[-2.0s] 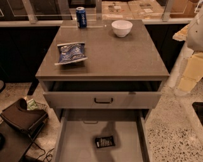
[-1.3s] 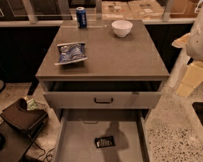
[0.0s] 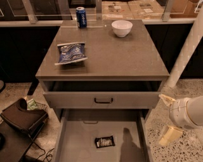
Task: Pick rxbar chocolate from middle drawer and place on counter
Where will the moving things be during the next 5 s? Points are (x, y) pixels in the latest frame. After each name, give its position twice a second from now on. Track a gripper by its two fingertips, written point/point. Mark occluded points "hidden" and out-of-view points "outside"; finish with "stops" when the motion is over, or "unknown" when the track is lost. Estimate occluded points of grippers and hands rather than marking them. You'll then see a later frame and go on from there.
white gripper with yellow fingers: (159, 96)/(161, 144) (156, 96)/(157, 144) (147, 101)/(149, 147) (136, 107)/(138, 152) (128, 111)/(131, 155) (120, 114)/(125, 157) (115, 115)/(120, 153) (113, 118)/(118, 154) (110, 121)/(117, 156) (105, 122)/(112, 156) (104, 124)/(110, 157)

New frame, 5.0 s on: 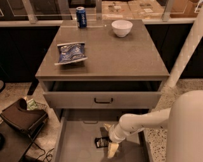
black rxbar chocolate bar: (105, 142) (105, 142) (105, 142) (105, 142) (105, 142) (105, 143) (105, 143) (105, 143) (106, 144) (107, 143) (110, 142)
white gripper with yellow fingers: (104, 124)/(110, 157) (104, 125)/(109, 157) (103, 125)/(108, 158) (102, 126)/(108, 158) (101, 127)/(108, 158) (100, 128)/(107, 158) (99, 130)/(105, 156) (98, 134)/(103, 153) (99, 140)/(101, 150) (100, 139)/(103, 149) (102, 137)/(105, 148)

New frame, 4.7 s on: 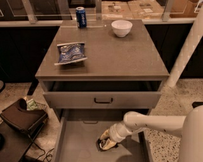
black rxbar chocolate bar: (108, 143) (111, 141) (117, 138) (126, 133) (137, 126) (143, 118) (144, 113) (146, 106) (149, 94) (147, 78) (145, 63)
white gripper with yellow fingers: (101, 138)/(103, 149) (103, 136)/(107, 148) (109, 132)/(112, 144) (117, 126)/(121, 139) (128, 119)/(131, 133) (133, 110)/(135, 124) (134, 105)/(136, 119) (135, 97)/(137, 112) (138, 84)/(140, 98) (136, 70)/(138, 82) (135, 55)/(136, 67)

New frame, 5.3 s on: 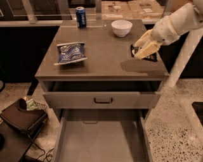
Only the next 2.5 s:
black rxbar chocolate bar: (144, 53) (139, 53) (138, 53) (136, 55) (134, 56) (133, 57)
white gripper with yellow fingers: (134, 46)/(135, 56) (130, 46)/(131, 56) (129, 47)/(130, 57) (130, 43)/(131, 60) (131, 38)/(132, 63) (131, 35)/(133, 65)

